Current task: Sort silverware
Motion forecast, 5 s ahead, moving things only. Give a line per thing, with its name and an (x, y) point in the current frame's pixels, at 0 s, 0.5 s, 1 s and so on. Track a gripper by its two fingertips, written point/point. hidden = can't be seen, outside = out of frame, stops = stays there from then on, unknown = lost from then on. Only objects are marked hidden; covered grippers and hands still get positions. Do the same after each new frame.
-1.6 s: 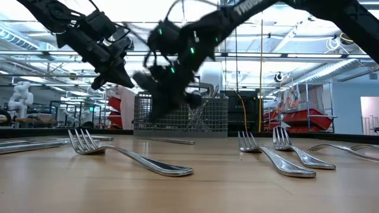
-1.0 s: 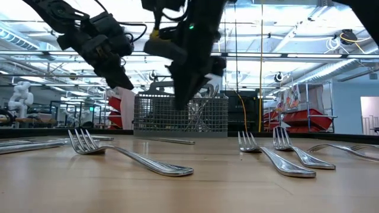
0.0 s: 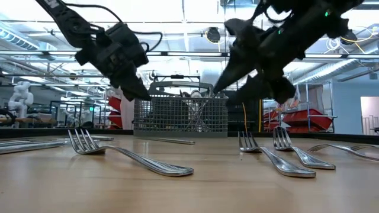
robot's left gripper: (150, 100)/(147, 94) (151, 111)/(149, 106) (151, 110)/(148, 105) (151, 110)/(148, 104) (150, 115)/(151, 109) (140, 123)/(137, 121) (141, 133)/(136, 132) (148, 141)/(144, 143) (160, 125)/(155, 127) (164, 138)/(159, 141) (169, 148)/(163, 150)
robot's right gripper: (216, 94)/(226, 106) (178, 121)/(189, 123) (175, 156)/(190, 157) (188, 165)/(190, 166) (185, 145)/(185, 145) (184, 122)/(184, 122) (179, 124)/(180, 124) (174, 122)/(176, 123) (174, 122)/(176, 123) (171, 119)/(173, 120) (167, 116)/(169, 118)

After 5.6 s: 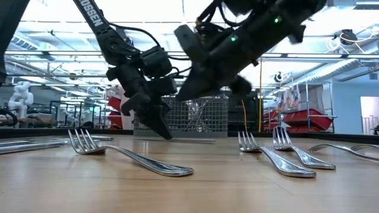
robot's left gripper: (165, 141)/(165, 141) (167, 140)/(167, 140) (167, 139)/(167, 139) (166, 140)/(166, 140) (161, 142)/(161, 142) (165, 105)/(165, 105) (159, 109)/(159, 109) (154, 126)/(155, 126) (150, 116)/(151, 114) (147, 114)/(148, 111) (144, 122)/(146, 118)
robot's right gripper: (180, 98)/(180, 98) (207, 108)/(210, 109) (196, 137)/(206, 136) (203, 155)/(213, 153) (207, 153)/(207, 153) (201, 135)/(201, 134) (201, 82)/(201, 82) (206, 80)/(207, 81) (209, 128)/(213, 128) (206, 142)/(211, 142) (205, 143)/(209, 142)

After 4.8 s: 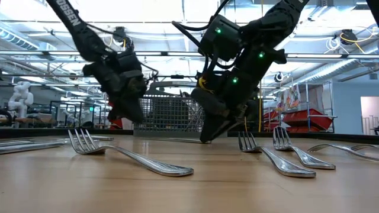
silver table knife: (177, 140) (175, 140) (174, 140) (174, 140) (174, 140) (174, 139) (178, 137) (183, 135) (185, 132) (186, 128) (181, 119)
robot's left gripper: (141, 123)/(143, 120) (138, 127)/(140, 123) (128, 138)/(135, 130) (131, 143)/(140, 132) (129, 143)/(138, 131) (131, 138)/(132, 136) (135, 130)/(135, 130) (138, 127)/(138, 127) (146, 118)/(146, 118) (148, 116)/(148, 116) (151, 101)/(153, 90)
robot's right gripper: (205, 142)/(209, 142) (202, 142)/(207, 142) (202, 142)/(206, 142) (202, 142)/(206, 142) (201, 141)/(205, 141) (200, 141)/(205, 141) (192, 133)/(197, 133) (176, 108)/(184, 108) (183, 136)/(191, 134) (190, 145)/(191, 144) (186, 142)/(187, 142)

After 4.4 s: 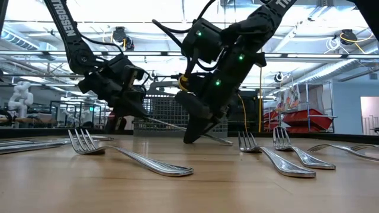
silver table knife: (187, 130) (182, 121) (177, 112) (173, 99) (171, 83) (168, 79) (168, 88) (170, 92) (167, 98) (163, 106) (160, 114)
robot's left gripper: (148, 117)/(148, 117) (150, 108)/(152, 100) (149, 81)/(150, 67) (137, 46)/(138, 34) (131, 46)/(132, 34) (131, 46)/(131, 35) (131, 46)/(131, 35) (131, 46)/(131, 35) (131, 46)/(131, 35) (131, 46)/(131, 35) (128, 61)/(130, 52)
robot's right gripper: (190, 145)/(191, 144) (187, 142)/(188, 142) (171, 121)/(172, 121) (159, 87)/(160, 87) (167, 60)/(168, 61) (162, 72)/(163, 72) (162, 77)/(163, 77) (164, 82)/(165, 82) (161, 84)/(163, 85) (160, 85)/(164, 86) (169, 40)/(175, 43)

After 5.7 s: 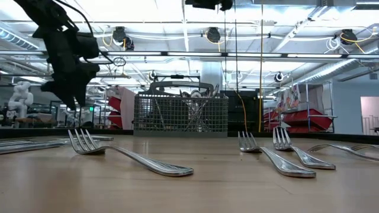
silver table knife: (86, 138) (86, 138) (86, 138) (88, 138) (119, 138) (129, 138) (130, 138) (131, 139) (148, 144) (159, 147) (159, 147)
robot's left gripper: (75, 110)/(83, 106) (70, 110)/(72, 110) (73, 123)/(73, 123) (78, 133)/(78, 133) (108, 137)/(108, 136) (147, 113)/(148, 113) (126, 124)/(126, 124) (120, 141)/(120, 141) (147, 127)/(147, 127) (141, 107)/(141, 107) (127, 102)/(128, 102)
robot's right gripper: (187, 2)/(194, 5) outside/(197, 1) outside outside outside outside/(207, 1) outside outside outside (186, 9)/(186, 9) (124, 83)/(124, 83)

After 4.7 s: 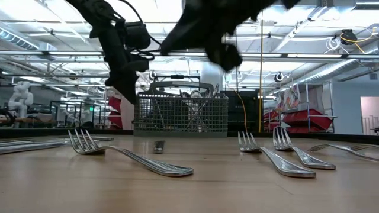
silver table knife: (159, 147) (159, 147) (158, 147) (158, 147) (161, 146) (176, 143) (209, 142) (235, 141) stops
robot's left gripper: (134, 104)/(134, 103) (127, 102)/(127, 102) (126, 102)/(126, 102) (126, 102)/(126, 102) (126, 102)/(126, 102) (126, 102)/(127, 102) (127, 101)/(127, 101) stops
robot's right gripper: (160, 51)/(160, 51) (154, 119)/(154, 119) (166, 129)/(166, 129) (155, 138)/(155, 138) (179, 151)/(179, 151) (199, 156)/(199, 156) (247, 141)/(247, 141) (236, 124)/(236, 124) (221, 114)/(221, 114) (213, 128)/(213, 128) (200, 137)/(200, 137)

